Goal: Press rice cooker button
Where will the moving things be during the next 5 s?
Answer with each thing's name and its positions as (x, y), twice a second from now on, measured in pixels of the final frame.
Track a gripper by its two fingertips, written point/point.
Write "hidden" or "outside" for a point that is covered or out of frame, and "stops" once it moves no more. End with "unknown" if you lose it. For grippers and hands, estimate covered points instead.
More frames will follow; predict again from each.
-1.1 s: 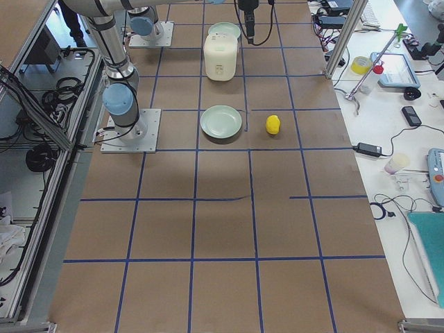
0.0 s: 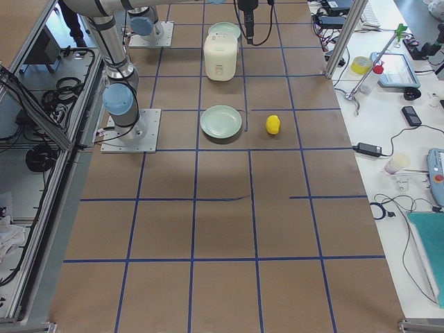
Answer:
cream rice cooker: (221, 56) (221, 56) (221, 56) (221, 56) (221, 56) (221, 56) (221, 56) (221, 56) (221, 53) (221, 46) (221, 44)
black robot gripper: (250, 44)/(250, 42) (249, 44)/(249, 43) (245, 45)/(245, 44) (236, 47)/(236, 45) (226, 49)/(226, 47) (221, 48)/(221, 47) (222, 48)/(222, 47) (223, 49)/(223, 48) (229, 48)/(229, 46) (240, 44)/(240, 43) (247, 45)/(247, 44)

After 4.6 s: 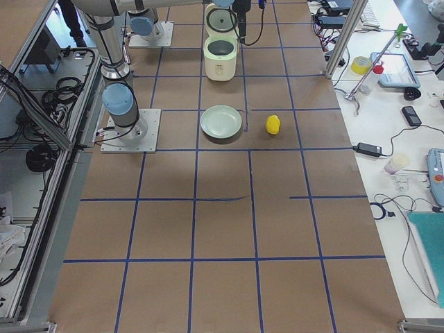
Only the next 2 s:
black robot gripper: (242, 43)/(242, 42) (249, 46)/(249, 44) stops

